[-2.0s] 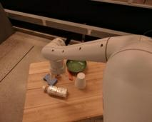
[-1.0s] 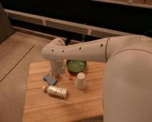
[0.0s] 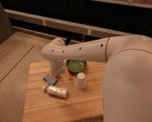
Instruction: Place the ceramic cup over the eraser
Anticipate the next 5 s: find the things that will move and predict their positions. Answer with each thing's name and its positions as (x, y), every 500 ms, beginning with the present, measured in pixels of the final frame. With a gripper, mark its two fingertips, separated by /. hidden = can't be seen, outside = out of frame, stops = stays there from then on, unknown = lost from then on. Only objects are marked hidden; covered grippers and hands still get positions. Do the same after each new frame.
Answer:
robot's right gripper: (53, 81)/(68, 79) (58, 73)/(72, 70) (62, 67)/(76, 64) (72, 75)/(86, 75) (79, 77)/(94, 79) (81, 77)/(95, 78) (83, 75)/(96, 75) (79, 70)/(92, 69) (76, 73)/(90, 73) (74, 75)/(87, 75) (77, 77)/(87, 78)

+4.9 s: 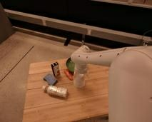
white ceramic cup: (80, 80) (84, 80) (81, 75) (82, 57) (81, 55) (70, 53) (61, 54) (53, 58) (51, 58) (51, 58) (53, 58)
robot's right gripper: (75, 77)/(87, 77) (83, 77)/(86, 77) (81, 71)/(82, 71) (82, 54)/(83, 54) (83, 51)/(84, 51) (76, 50)/(77, 49) (57, 51)/(58, 50) (52, 54)/(53, 54) (52, 53)/(53, 53) (50, 54)/(51, 54) (52, 54)/(53, 54)

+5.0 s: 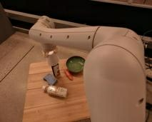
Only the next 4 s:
white ceramic cup: (53, 58) (53, 61) (55, 63) (57, 66) (58, 67) (58, 68) (57, 70) (55, 70) (55, 69)
robot's right gripper: (52, 54)/(53, 54) (53, 57)/(54, 56) (54, 59)/(55, 59) (58, 61)/(58, 60) (58, 62)/(59, 62) (58, 64)/(59, 64) (56, 66)/(57, 66) (55, 66)/(56, 66) (52, 67)/(57, 64)

